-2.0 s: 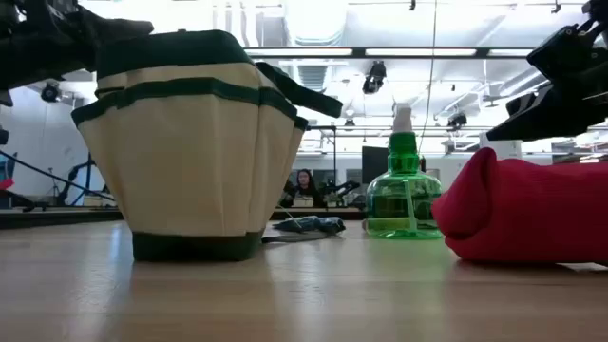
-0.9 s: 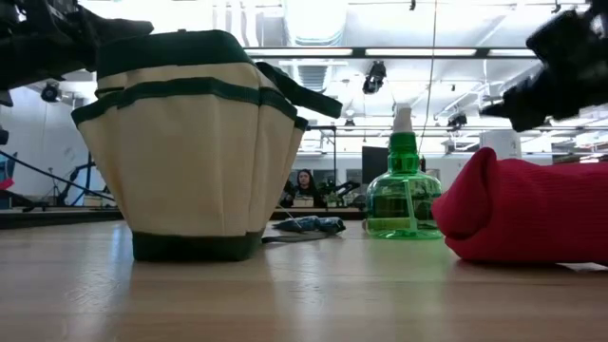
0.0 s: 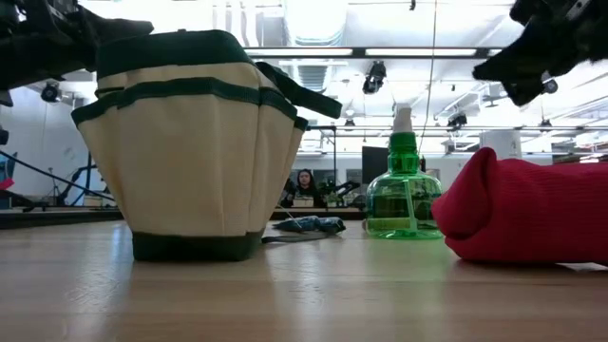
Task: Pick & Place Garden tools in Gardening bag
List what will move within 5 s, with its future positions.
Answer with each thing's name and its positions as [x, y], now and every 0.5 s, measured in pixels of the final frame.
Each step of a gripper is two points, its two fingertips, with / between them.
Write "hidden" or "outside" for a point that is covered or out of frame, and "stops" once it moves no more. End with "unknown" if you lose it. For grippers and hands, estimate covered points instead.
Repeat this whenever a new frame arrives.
dark pruning shears: hidden hidden hidden hidden hidden hidden hidden hidden [461, 51] [404, 31] [348, 11]
robot's right gripper: [475, 76]/[475, 76] [532, 97]/[525, 104] [580, 145]/[567, 151] [606, 182]/[588, 179] [582, 202]/[563, 200] [580, 225]/[562, 222] [573, 231]/[568, 230] [528, 153]/[525, 153] [427, 39]/[426, 41] outside outside

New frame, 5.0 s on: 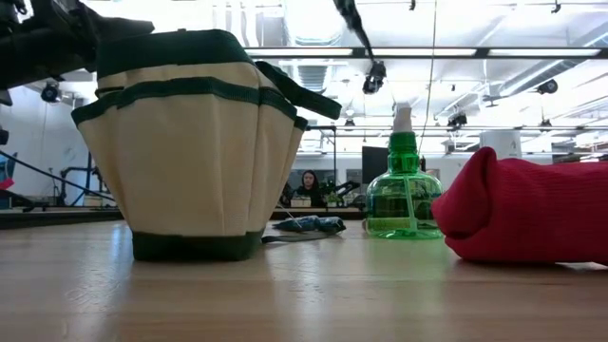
dark pruning shears: [348, 11] [349, 2] [329, 3] [323, 4] [321, 5] [319, 7] [312, 6] [309, 5] [309, 5] [293, 7] [245, 11]
robot's left gripper: [162, 39]/[161, 39] [173, 48]/[170, 43] [227, 20]/[218, 3] outside outside outside outside outside outside outside outside
robot's right gripper: outside outside outside outside outside outside outside outside outside outside [369, 8]/[374, 20]

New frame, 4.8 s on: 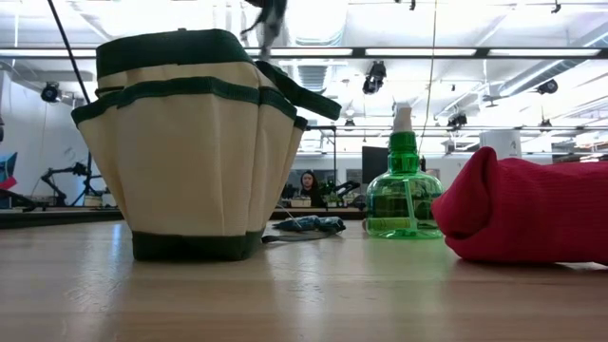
beige and green gardening bag: [193, 144] [193, 144] [193, 144] [206, 152] [195, 152] [207, 152] stops
dark pruning shears: [271, 10] [207, 14] [201, 52] hidden hidden hidden hidden hidden hidden hidden hidden
robot's left gripper: outside outside [196, 14]/[184, 15] [206, 128]/[195, 131] [199, 170]/[188, 172] [231, 176]/[202, 181] [255, 127]/[220, 131] outside outside outside outside
robot's right gripper: outside [370, 14]/[375, 26] [368, 15]/[374, 27] [368, 15]/[374, 27] [368, 15]/[373, 27] [367, 15]/[373, 27] [368, 15]/[373, 27] [370, 17]/[375, 28] [392, 41]/[395, 50] [444, 17]/[435, 34] [514, 36]/[489, 63]

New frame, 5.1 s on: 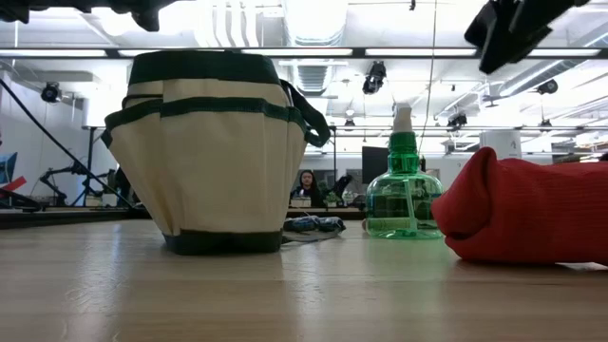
green spray bottle: [405, 186] [405, 186] [405, 186] [405, 186] [404, 186] [402, 186] [401, 185] [371, 94] [314, 45] [239, 24] hidden
robot's left gripper: outside outside outside outside outside outside outside outside outside outside [191, 2]/outside
robot's right gripper: [518, 43]/[490, 71] [550, 99]/[510, 125] [446, 137]/[443, 139] [421, 135]/[428, 142] [401, 136]/[411, 145] [391, 137]/[401, 146] [390, 144]/[395, 149] [369, 74]/[373, 80] outside outside [216, 23]/[216, 34]

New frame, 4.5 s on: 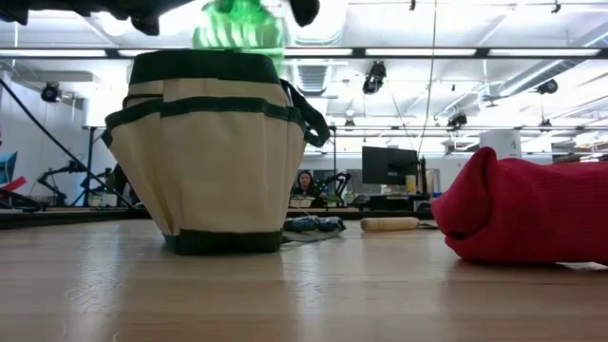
red rolled gardening gloves: [534, 209] [534, 209] [534, 209] [534, 209] [534, 209] [534, 209] [534, 209] [534, 209] [536, 222] hidden hidden
robot's left gripper: outside [191, 2]/outside [191, 3]/outside [191, 3]/outside [191, 2]/outside [191, 5]/outside [191, 5]/outside [192, 6]/[189, 0] [193, 7]/[190, 1] [193, 6]/outside outside
robot's right gripper: outside [216, 23]/[216, 34] [213, 77]/[215, 87] [212, 100]/[214, 111] [235, 95]/[239, 109] outside/[299, 20] [488, 91]/[466, 123] [556, 158]/[527, 183] [565, 239]/[534, 244] [529, 199]/[526, 200] outside

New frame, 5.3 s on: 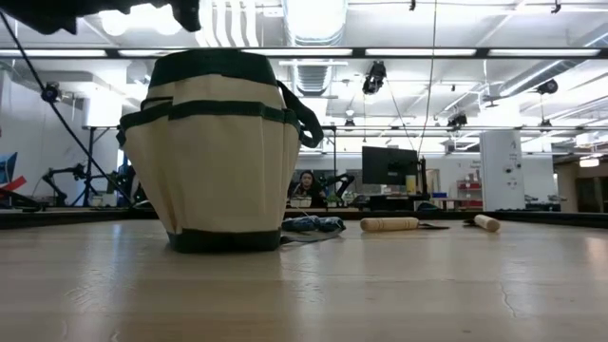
red rolled gardening gloves: hidden hidden hidden hidden hidden hidden [347, 2] [271, 10] [238, 28] [218, 49] [229, 65]
robot's left gripper: outside outside outside outside outside outside outside outside outside [210, 50]/[205, 43] [225, 81]/[220, 75]

